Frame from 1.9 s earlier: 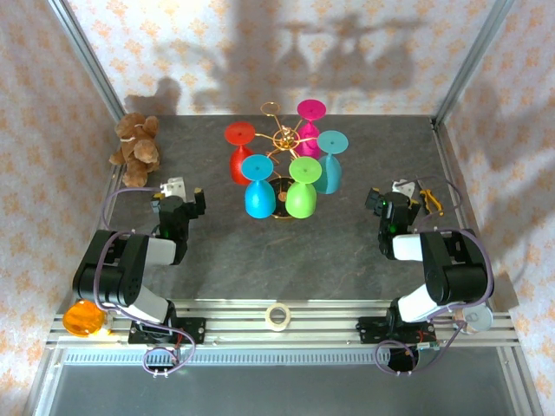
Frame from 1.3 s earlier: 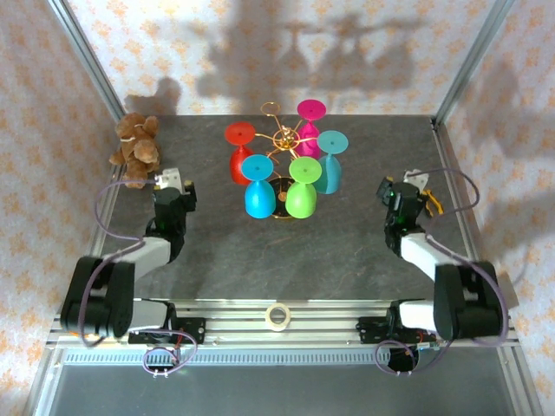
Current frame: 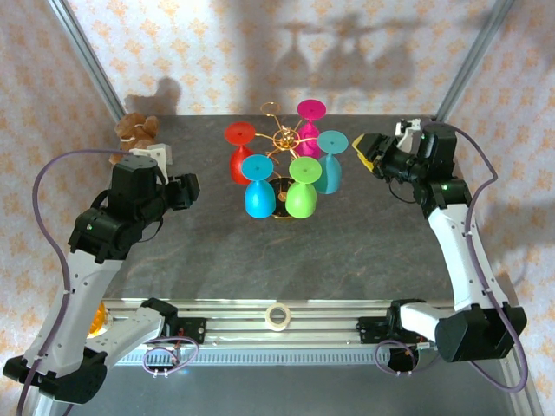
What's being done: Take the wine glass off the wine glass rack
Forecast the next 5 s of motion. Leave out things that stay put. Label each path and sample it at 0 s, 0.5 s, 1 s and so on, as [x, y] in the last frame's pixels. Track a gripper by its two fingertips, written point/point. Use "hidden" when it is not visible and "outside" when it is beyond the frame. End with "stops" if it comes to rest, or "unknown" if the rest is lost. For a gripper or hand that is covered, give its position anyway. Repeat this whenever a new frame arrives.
teal wine glass: [330, 163] [330, 163] [330, 162] [330, 161] [331, 161] [330, 157] [327, 150] [325, 149] [324, 152] [323, 157] [326, 164]
robot's left gripper: [173, 182]/[192, 180] [174, 182]/[194, 180] [169, 182]/[190, 180] [168, 181]/[188, 179] [166, 181]/[187, 179] [165, 181]/[185, 179] [164, 181]/[185, 179] [161, 181]/[182, 179] [161, 182]/[182, 180] stops
robot's right gripper: [355, 144]/[360, 153] [351, 139]/[355, 147] [343, 136]/[346, 142] [343, 137]/[345, 141] [344, 138]/[344, 138] [344, 133]/[344, 133] [341, 126]/[341, 126] [337, 128]/[337, 128] [335, 130]/[335, 130] [332, 134]/[332, 134] [335, 136]/[335, 136]

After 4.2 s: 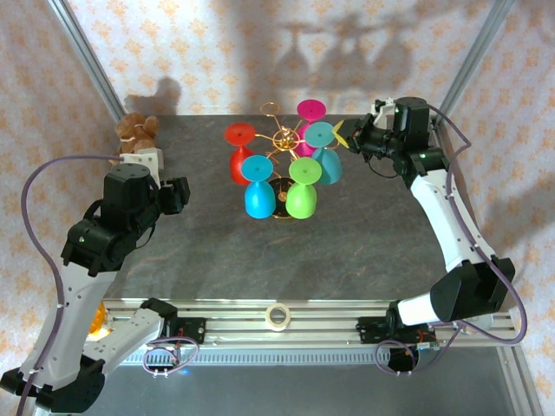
teal wine glass: [323, 153] [323, 159] [328, 167] [334, 175] [342, 189] [342, 221] [323, 253] [296, 263] [279, 258] [269, 252] [258, 247]
robot's left gripper: [160, 182]/[181, 181] [159, 184]/[180, 183] [159, 185]/[180, 184] [165, 187]/[185, 186] [171, 207]/[189, 206] [180, 245]/[195, 242] [192, 250]/[206, 246] [195, 250]/[209, 246] [198, 255]/[213, 249] [205, 262]/[219, 255] [213, 267]/[226, 256]
robot's right gripper: [334, 131]/[334, 131] [332, 136]/[332, 136] [337, 139]/[337, 139] [344, 151]/[344, 151] [352, 165]/[352, 166] [350, 200]/[350, 200] [323, 237]/[323, 237] [281, 257]/[281, 257] [262, 255]/[262, 255] [250, 262]/[250, 262] [240, 265]/[241, 265]

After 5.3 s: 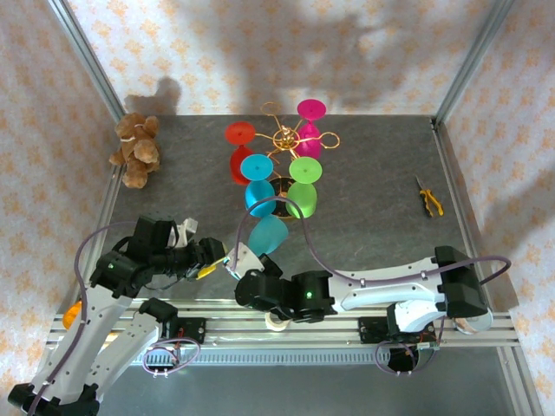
teal wine glass: [258, 244] [258, 243] [255, 240] [257, 238] [258, 236] [259, 233] [259, 229] [258, 227] [256, 225] stops
robot's left gripper: [216, 265]/[228, 255] [218, 262]/[230, 250] [220, 259]/[231, 247] [223, 256]/[231, 246] [230, 247]/[230, 247] [233, 247]/[233, 247] [236, 241]/[236, 241] [236, 239]/[236, 239] stops
robot's right gripper: [239, 263]/[239, 263] [237, 264]/[237, 264] [234, 259]/[234, 259] [228, 257]/[228, 257] [223, 262]/[223, 262] [220, 262]/[223, 258] [249, 256]/[260, 246] [286, 243]/[306, 235] [280, 233]/[299, 232] [274, 219]/[291, 221] [270, 217]/[282, 219]

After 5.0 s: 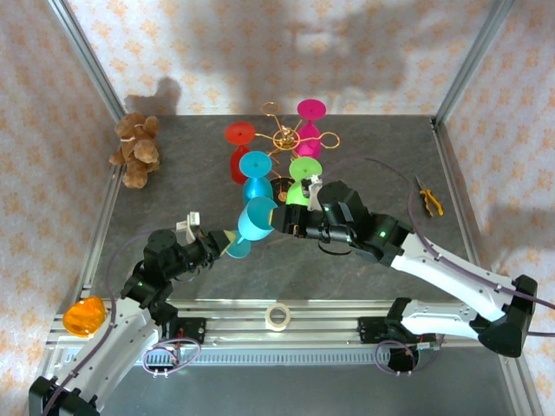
teal wine glass: [252, 225] [253, 225] [256, 230] [273, 235] [298, 242] [312, 241] [319, 239] [316, 235] stops
robot's left gripper: [234, 236]/[235, 236] [232, 234]/[233, 234] [231, 235]/[233, 230] [222, 235]/[229, 228] [214, 234]/[223, 228] [212, 236]/[221, 230] [211, 236]/[221, 230] [210, 236]/[220, 230] [210, 237]/[220, 231] [209, 228]/[218, 223] [209, 222]/[219, 217]
robot's right gripper: [270, 217]/[282, 219] [276, 216]/[276, 216] [280, 222]/[280, 222] [296, 225]/[296, 225] [323, 236]/[323, 236] [341, 234]/[342, 234] [338, 229]/[338, 229] [333, 224]/[333, 224] [327, 219]/[335, 219] [349, 203]/[359, 207] [332, 176]/[341, 184]

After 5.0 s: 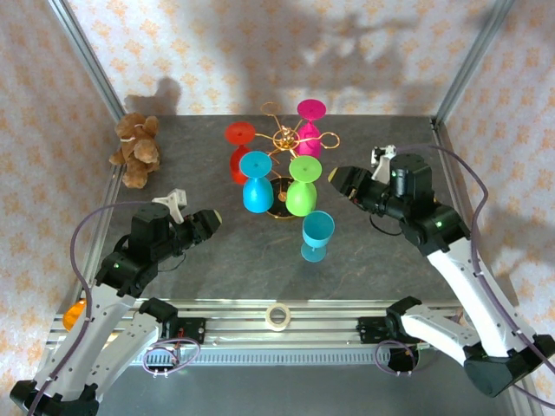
robot's right gripper: [331, 176]/[341, 184] [321, 166]/[326, 172] [318, 165]/[322, 169] [316, 165]/[321, 170] [316, 168]/[318, 169] [317, 168]/[318, 170] [318, 169]/[318, 169] [317, 168]/[317, 168] [314, 164]/[314, 164] [315, 160]/[315, 160] [315, 153]/[315, 153]

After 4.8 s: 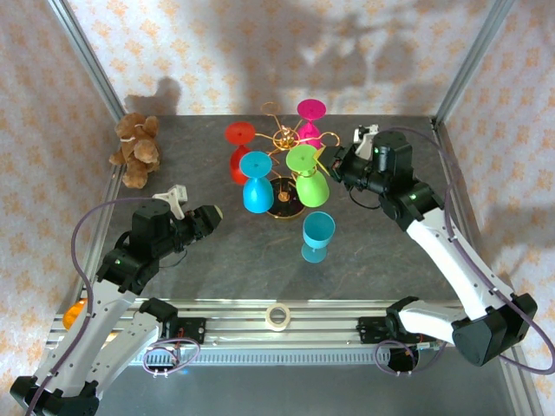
green wine glass: [308, 177] [305, 177] [303, 178] [297, 177] [293, 178] [292, 180] [292, 186] [293, 193] [284, 217] [269, 244] [258, 254]
robot's left gripper: [210, 217]/[220, 212] [210, 217]/[220, 211] [209, 217]/[219, 211] [209, 217]/[219, 211] [209, 216]/[218, 211] [209, 216]/[218, 211] [207, 216]/[217, 211] [201, 219]/[211, 213] [189, 229]/[200, 222] [180, 242]/[191, 235] [178, 258]/[191, 249]
robot's right gripper: [316, 156]/[316, 156] [310, 153]/[310, 153] [308, 153]/[308, 153] [306, 154]/[306, 154] [302, 154]/[302, 154] [300, 157]/[300, 157] [303, 165]/[303, 165] [305, 173]/[305, 173] [294, 198]/[294, 198] [272, 231]/[272, 231] [240, 271]/[240, 271]

